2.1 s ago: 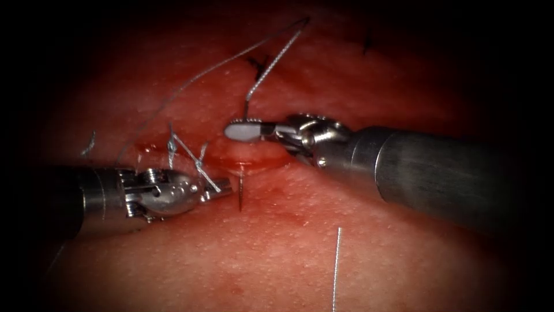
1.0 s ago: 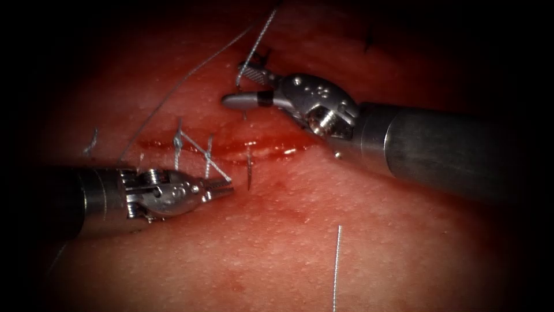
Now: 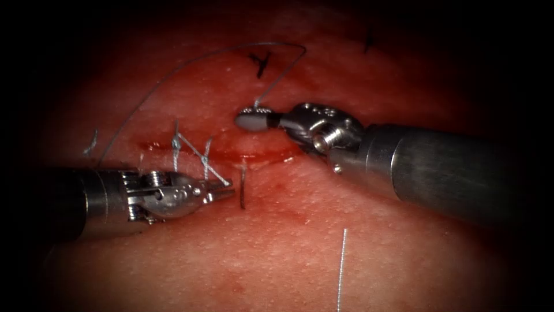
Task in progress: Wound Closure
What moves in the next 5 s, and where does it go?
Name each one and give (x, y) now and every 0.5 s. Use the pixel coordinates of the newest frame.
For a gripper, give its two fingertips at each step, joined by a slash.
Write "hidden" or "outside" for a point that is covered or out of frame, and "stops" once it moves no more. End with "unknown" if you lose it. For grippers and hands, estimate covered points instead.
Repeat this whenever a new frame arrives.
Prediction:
curved suture needle: (247, 159) (248, 141) (248, 141) (249, 159) (260, 208) (267, 184) (282, 160) (274, 162) (264, 162) (267, 163) (275, 168)
long grey suture thread: (157, 86) (155, 85) (154, 84) (145, 81) (124, 80) (118, 81) stops
left gripper: (233, 185)/(235, 194) (238, 170)/(242, 191) (264, 161)/(264, 189) (268, 181)/(269, 195) (278, 231)/(278, 246) (285, 214)/(286, 230) (295, 197)/(294, 213) (295, 196)/(294, 210) (291, 193)/(290, 206) (290, 196)/(288, 209) (289, 205)/(286, 218)
right gripper: (238, 113)/(235, 120) (278, 109)/(270, 130) (293, 118)/(286, 139) (289, 122)/(285, 136) (291, 123)/(289, 132) (296, 127)/(292, 144) (297, 128)/(292, 150) (297, 132)/(291, 159) (295, 133)/(289, 160) (290, 131)/(286, 154) (278, 136)/(276, 157)

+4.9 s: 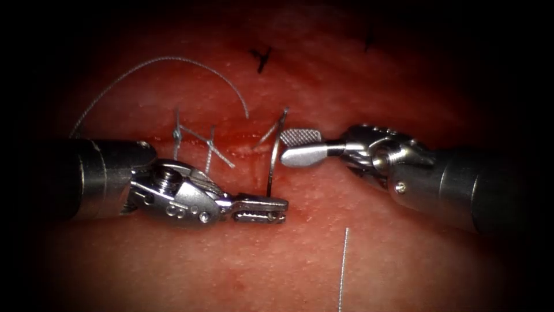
curved suture needle: (274, 168) (277, 170) (284, 173) (280, 171) (281, 174) (274, 167) (270, 159) (267, 120) (261, 122) (255, 125) (253, 125)
long grey suture thread: (119, 77) (119, 77) (119, 77) (119, 77) (119, 77) (121, 77) (128, 86) (132, 91) (139, 105) (146, 119) (141, 123)
left gripper: (288, 205)/(286, 218) (292, 206)/(289, 220) (299, 211)/(296, 227) (264, 184)/(260, 263) (243, 157)/(243, 165) (248, 148)/(248, 153) (245, 153)/(243, 158) (241, 159)/(233, 173) (238, 160)/(231, 177) (235, 161)/(230, 181) (234, 172)/(233, 198)
right gripper: (281, 136)/(280, 158) (262, 135)/(261, 156) (266, 140)/(264, 146) (267, 123)/(264, 133) (271, 116)/(267, 128) (264, 107)/(261, 119) (262, 96)/(259, 111) (261, 63)/(257, 77) (252, 74)/(247, 87) (242, 85)/(237, 98) (232, 92)/(228, 104)

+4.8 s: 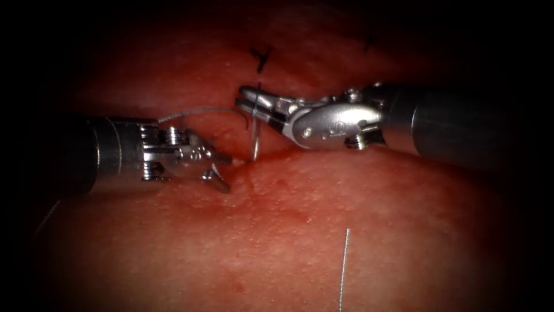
curved suture needle: (257, 125) (247, 126) (250, 130) (249, 138) (250, 142) (251, 140) (249, 140) (248, 143) (247, 147) (246, 152) (246, 158)
long grey suture thread: (145, 124) (134, 122) (134, 123) (133, 122) (132, 120) (132, 119) (132, 120) (132, 121) (132, 122) (132, 122) (137, 136)
left gripper: (232, 162)/(229, 191) (238, 188)/(238, 210) (255, 199)/(256, 218) (254, 208)/(255, 225) (258, 212)/(258, 227) (262, 214)/(262, 227) (258, 216)/(258, 228) (253, 218)/(253, 229) (250, 218)/(250, 230) stops
right gripper: (240, 90)/(235, 102) (221, 94)/(217, 107) (230, 91)/(225, 104) (231, 96)/(225, 109) (234, 96)/(228, 109) (239, 89)/(234, 102) (239, 86)/(235, 99) (237, 88)/(234, 101) (236, 94)/(233, 107) (233, 99)/(230, 111) (230, 110)/(228, 122)

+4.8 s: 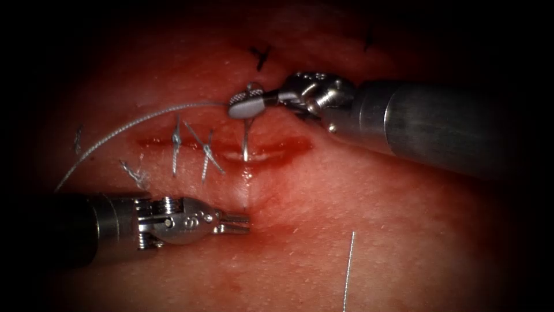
curved suture needle: (246, 154) (245, 165) (245, 177) (244, 189) (246, 180) (245, 163) (245, 160) (245, 166) (244, 186) (242, 213) (224, 247)
long grey suture thread: (132, 122) (143, 157) (149, 180) (138, 155) (138, 136) (138, 125) (138, 121) stops
left gripper: (249, 219)/(248, 231) (248, 220)/(247, 231) (247, 222)/(246, 232) (244, 222)/(244, 234) (238, 216)/(237, 231) (238, 205)/(236, 229) (247, 193)/(246, 228) (258, 191)/(258, 226) (262, 203)/(262, 225) (262, 229)/(261, 243) (241, 274)/(238, 289)
right gripper: (231, 101)/(229, 114) (228, 123)/(226, 134) (225, 145)/(224, 154) (227, 155)/(226, 167) (245, 132)/(250, 156) (276, 136)/(284, 166) (291, 138)/(300, 171) (287, 140)/(298, 174) (287, 140)/(297, 176) (282, 144)/(293, 183) (264, 157)/(276, 199)

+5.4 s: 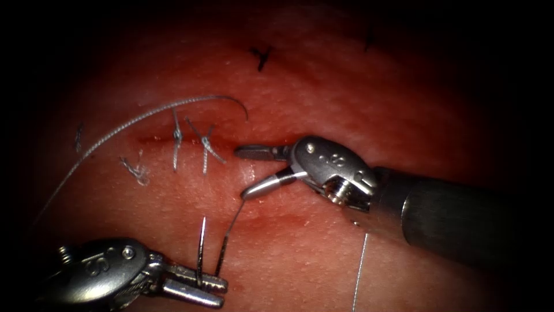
curved suture needle: (208, 260) (176, 263) (145, 265) (132, 263) (131, 259) (109, 209) (84, 188) (61, 165) (56, 156) (63, 151) (67, 147)
long grey suture thread: (133, 120) (155, 128) (177, 135) (185, 139) (182, 139) (156, 147) (148, 164) (144, 146) (144, 139) (160, 146) (146, 165)
left gripper: (227, 286)/(222, 303) (178, 295)/(174, 307) (130, 303)/(126, 311) (112, 305)/(108, 311) (114, 303)/(110, 311) (118, 239)/(119, 255) (103, 211)/(108, 230) (73, 182)/(79, 201) (66, 172)/(72, 191) (74, 169)/(81, 187) (79, 167)/(85, 186)
right gripper: (235, 152)/(241, 196) (251, 139)/(255, 183) (268, 126)/(269, 171) (259, 139)/(259, 172) (233, 171)/(232, 182) (226, 243)/(224, 252) (231, 271)/(227, 290) (255, 203)/(246, 244) (244, 181)/(238, 206) (240, 240)/(237, 248) outside

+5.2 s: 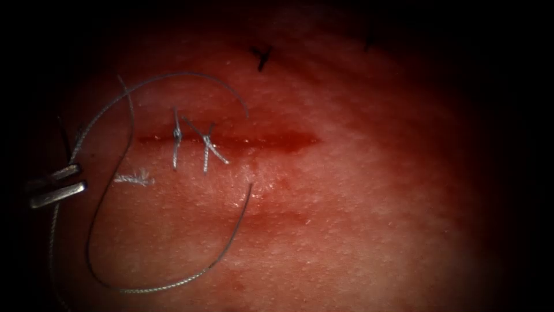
long grey suture thread: (130, 173) (132, 173) (133, 173) (143, 176) (150, 183) (151, 186) (151, 186) (174, 194) (203, 204) (203, 204) (203, 208)
right gripper: outside outside (244, 188)/(241, 198) outside (235, 282)/(227, 311) (247, 211)/(237, 252) (244, 175)/(238, 200) outside outside (248, 159)/(235, 205) (237, 185)/(232, 203)

